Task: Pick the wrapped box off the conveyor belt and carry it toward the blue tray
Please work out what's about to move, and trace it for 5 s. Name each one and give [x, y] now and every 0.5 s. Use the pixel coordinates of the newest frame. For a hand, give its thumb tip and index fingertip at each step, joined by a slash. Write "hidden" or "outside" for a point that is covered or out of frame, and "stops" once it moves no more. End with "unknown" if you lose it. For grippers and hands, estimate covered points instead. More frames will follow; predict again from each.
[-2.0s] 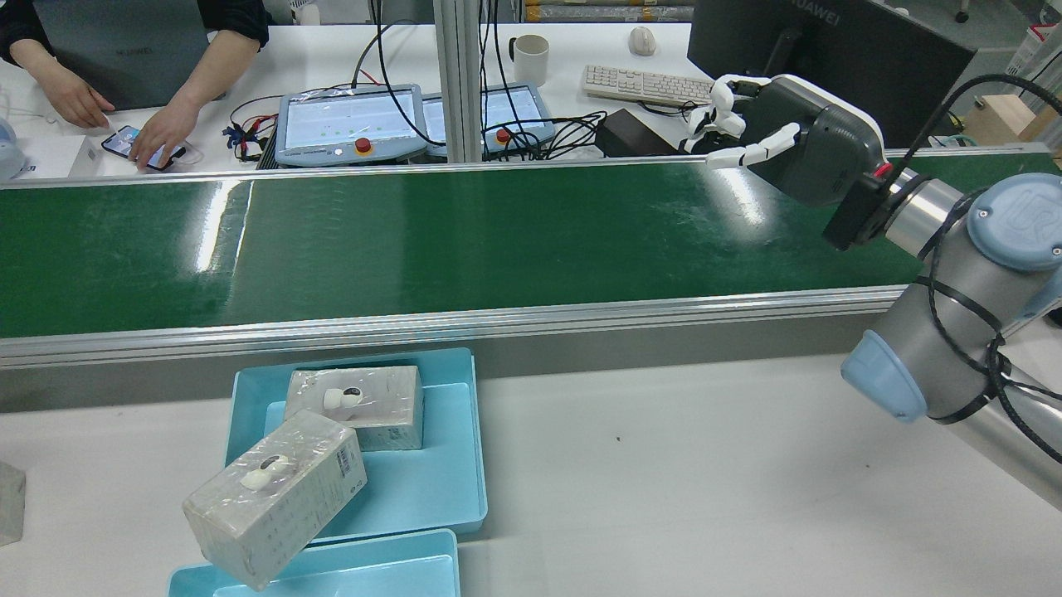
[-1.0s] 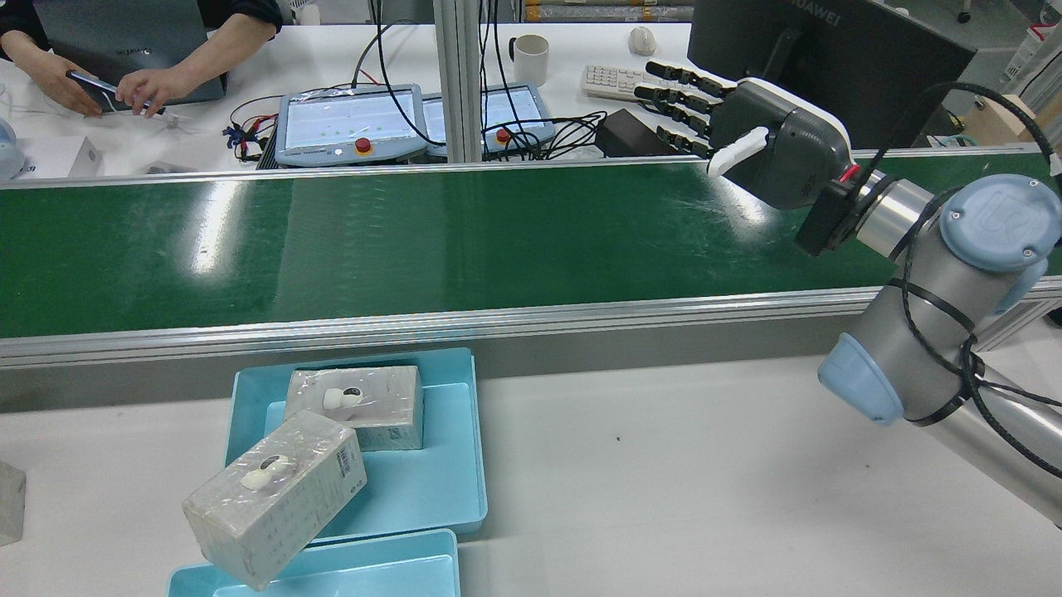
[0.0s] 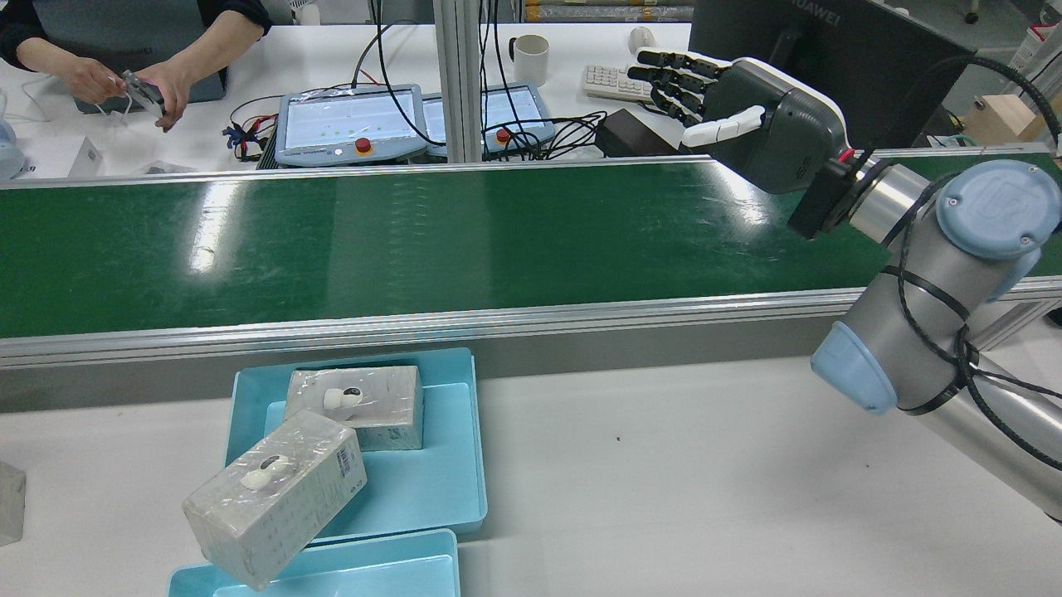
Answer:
plastic-wrapped white box: hidden hidden hidden hidden [2, 232] [4, 226] [6, 222] [14, 217] [32, 214] [55, 213] [79, 211]
smartphone: [146, 96] [163, 156] stops
white charging cable: [90, 109] [65, 85] [101, 47] [140, 68] [137, 89] [136, 95] stops
metal grabber tool: hidden hidden hidden hidden hidden hidden hidden hidden hidden [86, 574] [113, 561]
five-fingered robot hand: [684, 139]/[637, 56] [684, 144]/[635, 61] [680, 144]/[632, 65] [681, 143]/[632, 65] [682, 144]/[632, 65] [682, 145]/[632, 72] stops
human hand on the left: [123, 81]/[119, 93] [69, 41]/[72, 52] [151, 3]/[150, 16] [222, 10]/[227, 38] outside outside outside outside outside outside outside
human hand on the right: [136, 76]/[151, 111] [165, 124]/[168, 141] [171, 29]/[168, 42] [228, 33]/[223, 49] [233, 70]/[238, 83] [230, 78]/[237, 90] [230, 79]/[235, 91] [236, 76]/[242, 91] [230, 78]/[239, 93] stops

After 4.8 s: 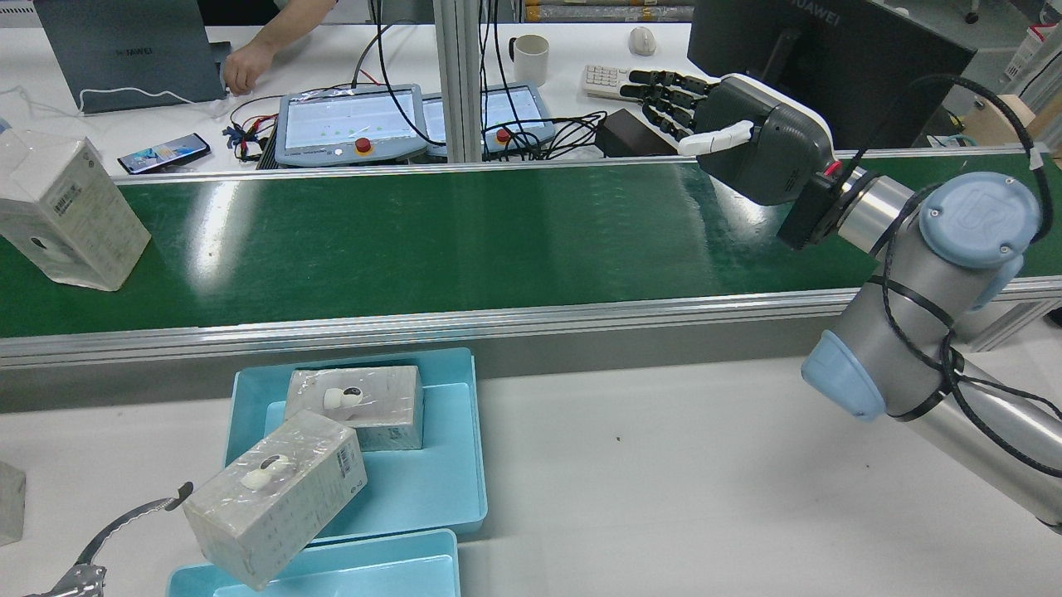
plastic-wrapped white box: [66, 212] [91, 211] [114, 209] [140, 207] [168, 205] [196, 204] [224, 202] [247, 201] [272, 200] [298, 199] [323, 198]
plastic-wrapped white box: [275, 497] [275, 497] [277, 496] [279, 494] [257, 488] [242, 484] hidden hidden hidden [392, 592] [392, 592]
metal grabber tool: [86, 574] [140, 549] [113, 557] [126, 549] [116, 534] [106, 543] [96, 589] hidden hidden hidden hidden
five-fingered robot hand: [679, 148]/[629, 75] [677, 156]/[639, 84] [739, 175]/[713, 89] [729, 169]/[710, 90] [665, 172]/[649, 90] [625, 173]/[607, 89] [631, 171]/[608, 86] [636, 172]/[611, 88] stops
human hand on the left: outside outside outside [33, 3]/[45, 5] [73, 13]/[78, 22] [100, 20]/[100, 33] stops
human hand on the right: [222, 78]/[232, 91] [226, 78]/[231, 93] [224, 75]/[224, 93] [203, 41]/[206, 59] [194, 34]/[196, 51] [187, 30]/[189, 46] stops

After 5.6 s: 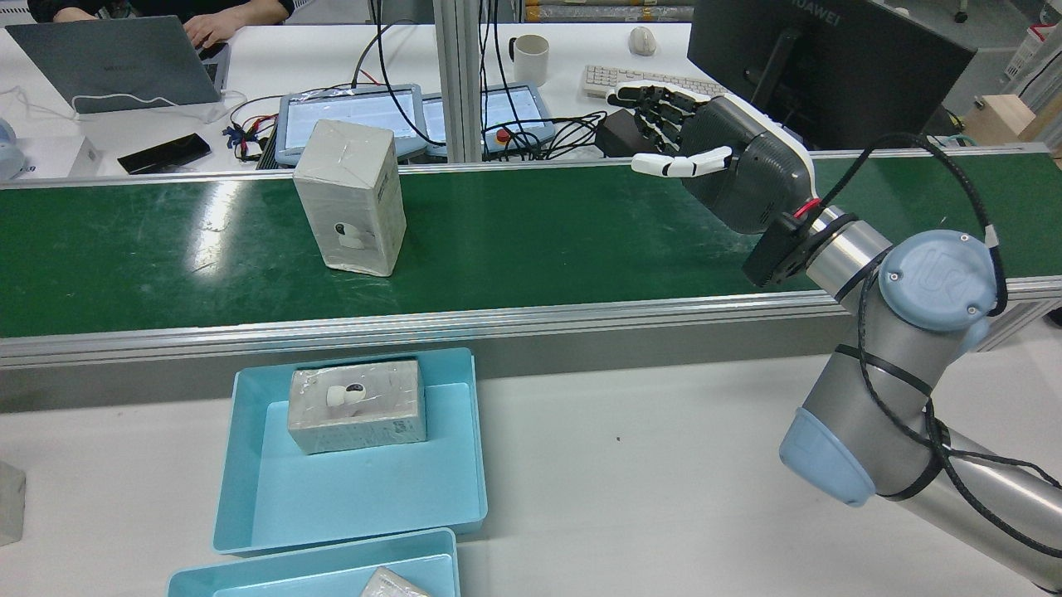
plastic-wrapped white box: [352, 196] [377, 195] [403, 193] [429, 192] [454, 192] [479, 192] [504, 191] [529, 190] [542, 190] [544, 192] [559, 189]
five-fingered robot hand: [632, 163]/[617, 91] [636, 176]/[618, 96] [640, 190]/[618, 101] [644, 204]/[619, 106] [618, 206]/[596, 114] [598, 211]/[580, 122] [584, 217]/[570, 130] [569, 224]/[559, 137] [554, 230]/[550, 150] [539, 235]/[542, 167] [548, 235]/[554, 165]
human hand on the right: [186, 30]/[189, 46] [186, 30]/[189, 46] [186, 30]/[189, 46] [186, 30]/[189, 46] [186, 30]/[189, 46] [186, 30]/[189, 46] [187, 30]/[190, 46] [187, 30]/[191, 46] [195, 27]/[198, 43] [209, 22]/[211, 35] [211, 22]/[212, 36]

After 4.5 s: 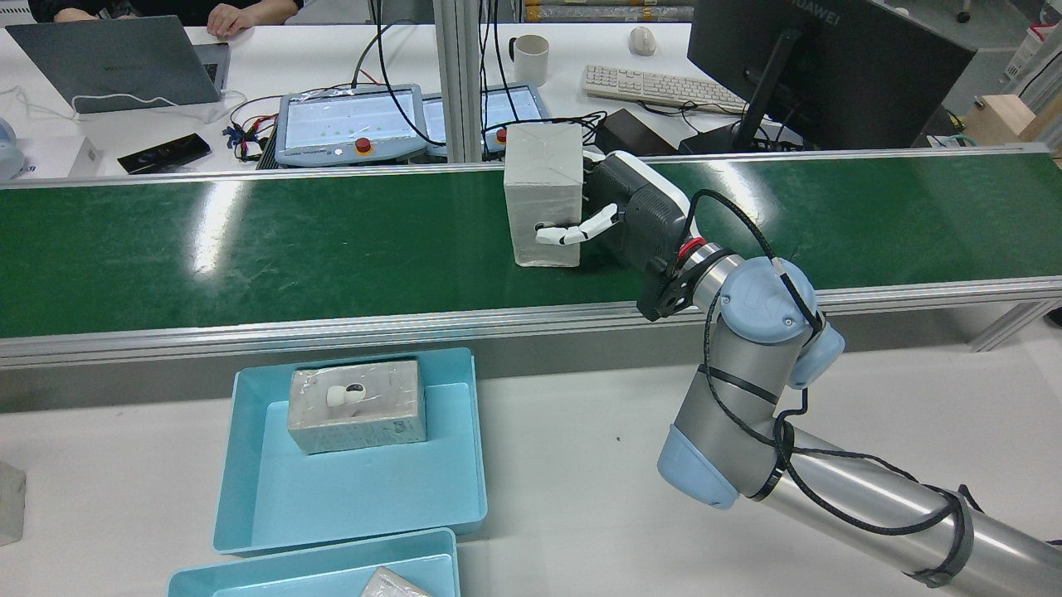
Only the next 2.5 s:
plastic-wrapped white box: [544, 192] [561, 189] [523, 215] [439, 320] [376, 383] [350, 457]
five-fingered robot hand: [538, 235]/[541, 169] [549, 235]/[556, 164] [515, 253]/[518, 176] [431, 349]/[429, 261] [374, 421]/[368, 303] [374, 470]/[341, 300]

